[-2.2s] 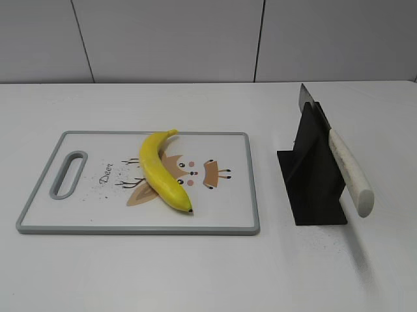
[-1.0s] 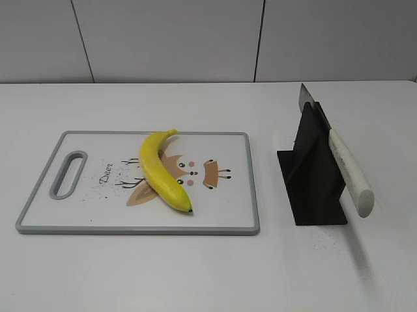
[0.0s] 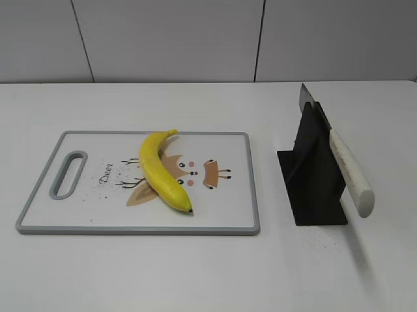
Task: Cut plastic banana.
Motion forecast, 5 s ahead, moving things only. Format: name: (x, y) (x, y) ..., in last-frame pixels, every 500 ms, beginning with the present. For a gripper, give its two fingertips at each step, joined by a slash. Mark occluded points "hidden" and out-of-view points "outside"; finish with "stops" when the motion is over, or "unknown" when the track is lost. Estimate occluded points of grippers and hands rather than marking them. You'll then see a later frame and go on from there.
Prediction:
knife with white handle: (334, 147) (334, 147) (335, 144) (336, 128) (314, 87) (251, 82) (191, 83) (168, 87) (156, 90) (161, 99) (171, 116)
robot's left gripper: outside outside outside outside outside outside outside (64, 78)/(65, 116) (88, 100)/(89, 126) (89, 114)/(89, 114) (109, 126)/(109, 126)
robot's right gripper: outside (371, 122)/(416, 123) (326, 178)/(360, 175) (333, 158)/(349, 157) (324, 89)/(337, 88) (263, 74)/(267, 66) (234, 85)/(235, 77) (212, 89)/(211, 81) (203, 89)/(202, 81) (210, 97)/(210, 88) (227, 135)/(228, 125)

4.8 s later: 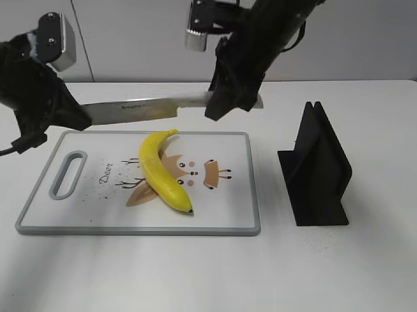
knife with white handle: (164, 107) (182, 130) (185, 152) (186, 155) (186, 155) (186, 155) (186, 155) (189, 146) (195, 136) (206, 128) (207, 99)
robot's left gripper: (92, 117)/(92, 118) (120, 142)/(120, 143) (125, 171)/(125, 171) (126, 180)/(126, 180) (126, 180)/(126, 181) (127, 182)/(127, 182) (127, 182)/(127, 182) (124, 171)/(124, 171) (121, 137)/(121, 157) (113, 98)/(117, 134) (70, 30)/(94, 64)
robot's right gripper: (215, 118)/(216, 109) (237, 139)/(238, 129) (235, 166)/(236, 156) (235, 167)/(236, 157) (234, 166)/(235, 156) (234, 166)/(235, 157) (234, 166)/(235, 156) (235, 160)/(237, 150) (240, 144)/(242, 135) (249, 143)/(250, 135) (248, 116)/(249, 109)

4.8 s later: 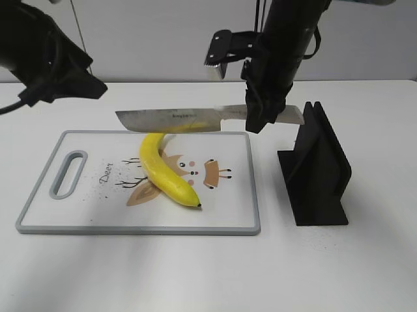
knife with white handle: (208, 118) (215, 68) (261, 58) (322, 66) (367, 92) (357, 111) (344, 130) (337, 139) (334, 143) stops
robot's left gripper: (91, 53)/(106, 90) outside/(29, 42) outside outside outside stops
robot's right gripper: (250, 131)/(251, 123) (250, 85)/(255, 78) (261, 48)/(273, 46) (340, 96)/(355, 94) (372, 120)/(389, 121) (356, 142)/(371, 142) (343, 158)/(357, 158) (333, 163)/(356, 164) (322, 150)/(373, 150) (407, 157)/outside outside

